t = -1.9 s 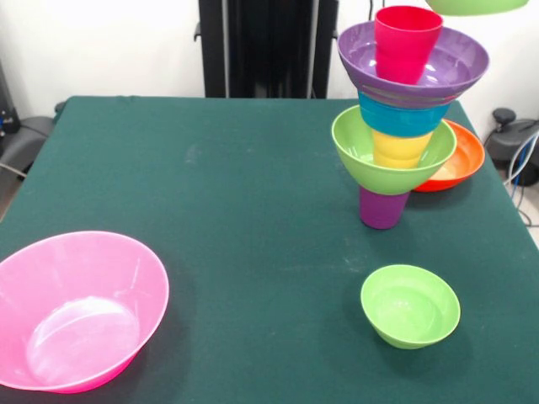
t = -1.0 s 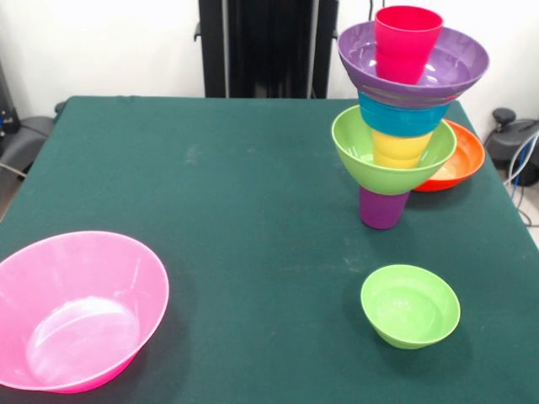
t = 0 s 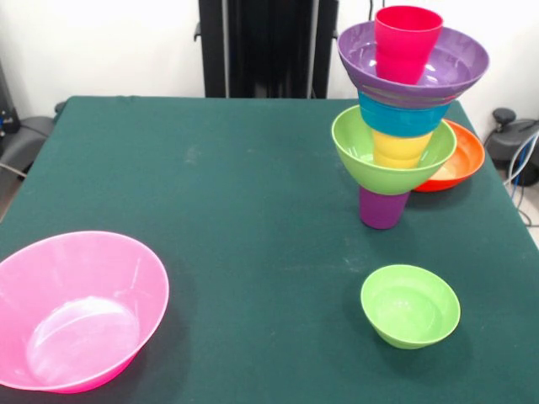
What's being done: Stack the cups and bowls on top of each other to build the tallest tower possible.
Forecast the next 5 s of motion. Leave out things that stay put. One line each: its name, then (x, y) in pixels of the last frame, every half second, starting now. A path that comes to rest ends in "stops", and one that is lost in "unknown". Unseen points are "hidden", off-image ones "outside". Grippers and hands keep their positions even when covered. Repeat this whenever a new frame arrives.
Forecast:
large green bowl: hidden (468, 1) (468, 4) (467, 4) (448, 3) (443, 3) (444, 7) (442, 8) hidden hidden (413, 1)

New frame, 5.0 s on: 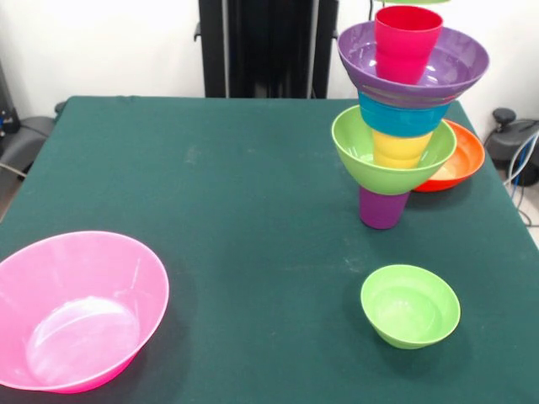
large green bowl: (413, 1) (394, 3) (391, 4) (393, 4) (397, 4) (404, 5) (411, 6) stops

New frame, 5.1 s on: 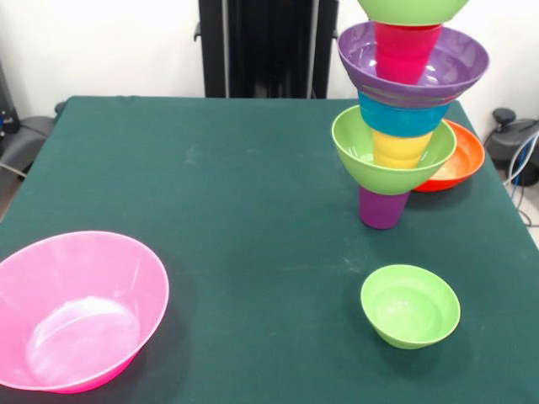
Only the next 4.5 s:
large green bowl: (413, 7) (437, 17) (459, 19) (468, 20) (468, 20) (451, 15) (332, 9) (250, 37) hidden (12, 195)
pink cup: (407, 45) (403, 48) (400, 47) (399, 47) (399, 47) (376, 49) (284, 48) (224, 61) hidden hidden
purple bowl: (413, 65) (413, 65) (412, 65) (412, 65) (412, 65) (402, 64) (323, 61) (282, 126) (280, 134) (276, 136)
small blue bowl: (403, 109) (403, 109) (403, 109) (403, 109) (403, 109) (395, 107) (332, 92) (328, 164) (349, 176) (348, 183)
yellow cup: (400, 141) (400, 141) (400, 141) (400, 141) (400, 141) (398, 141) (385, 139) (340, 177) (290, 298) (266, 397)
large green bowl: (393, 148) (393, 148) (393, 148) (393, 148) (393, 148) (392, 148) (384, 144) (350, 175) (318, 223) (312, 226)
purple cup: (383, 199) (383, 199) (383, 199) (383, 199) (383, 199) (383, 198) (380, 196) (371, 203) (372, 224) (381, 238)

